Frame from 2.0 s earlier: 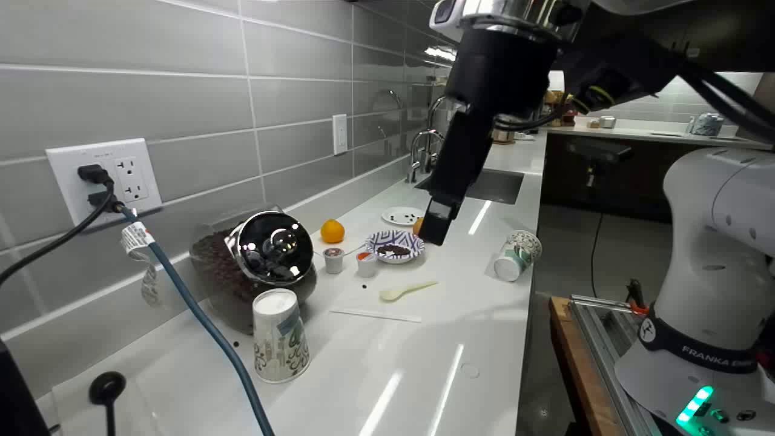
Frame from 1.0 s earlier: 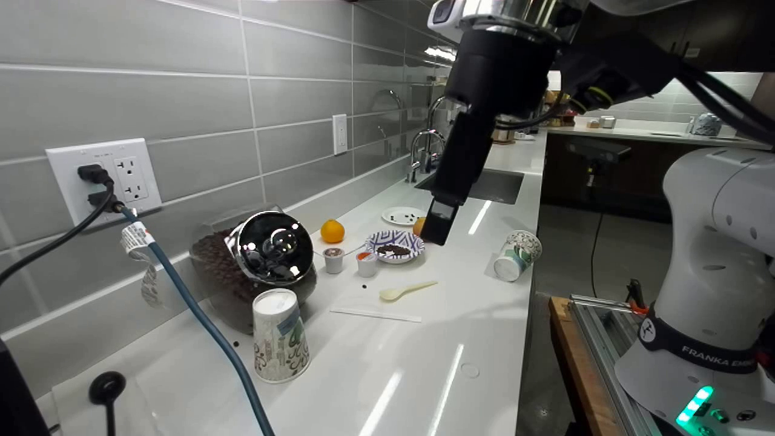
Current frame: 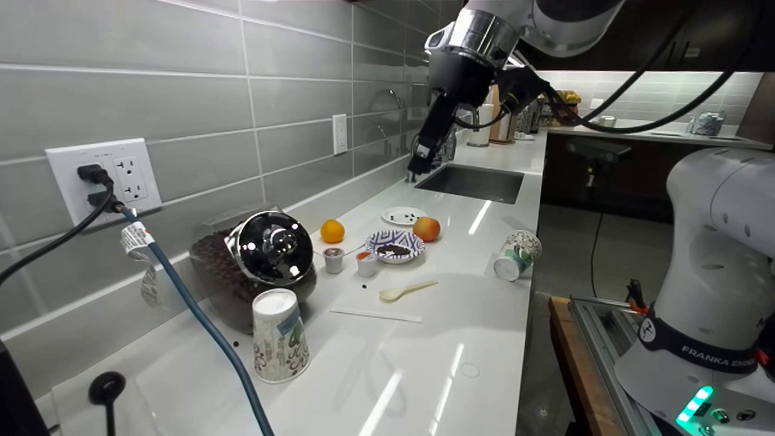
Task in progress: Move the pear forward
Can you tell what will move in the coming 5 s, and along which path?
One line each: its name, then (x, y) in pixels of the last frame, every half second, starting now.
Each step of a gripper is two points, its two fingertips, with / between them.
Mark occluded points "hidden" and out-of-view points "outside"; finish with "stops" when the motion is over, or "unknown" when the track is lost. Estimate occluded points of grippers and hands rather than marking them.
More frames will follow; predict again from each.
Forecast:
gripper: (420, 171)/(414, 173) (412, 162)/(405, 163) (391, 146)/(377, 145) (350, 146)/(333, 141) (320, 155)/(307, 144) (307, 180)/(291, 170) (305, 181)/(290, 170) (308, 205)/(290, 195) (301, 208)/(284, 198) (279, 214)/(268, 207) (272, 226)/(261, 220)

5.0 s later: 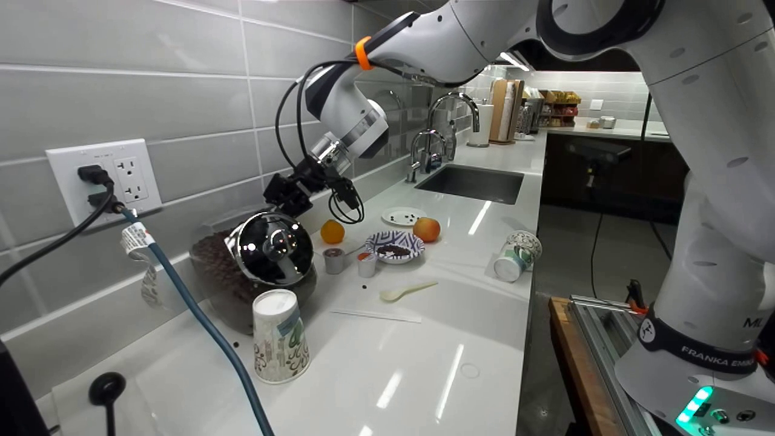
gripper: (272, 226)/(261, 220) (264, 228)/(260, 225) (264, 231)/(257, 227) (262, 233)/(256, 230) (261, 233)/(256, 230) (260, 233)/(259, 233) (258, 230)/(257, 229) (269, 214)/(268, 213) (290, 195)/(289, 194) (312, 192)/(312, 191) (345, 206)/(345, 206)

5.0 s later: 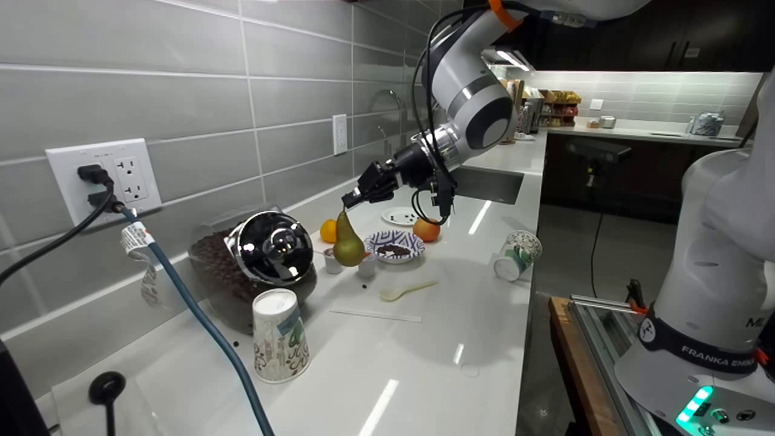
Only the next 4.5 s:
green pear: (348, 243) (357, 252) (367, 261) (376, 274) (377, 305) (356, 330) (333, 349) (320, 349) stops
gripper: (345, 206)/(345, 206) (378, 209)/(378, 208) (386, 210)/(386, 209) (375, 232)/(375, 232) (376, 264)/(376, 264) (363, 286)/(363, 286) (354, 302)/(355, 312) (373, 297)/(375, 316) (390, 261)/(387, 280) (419, 268)/(413, 281)

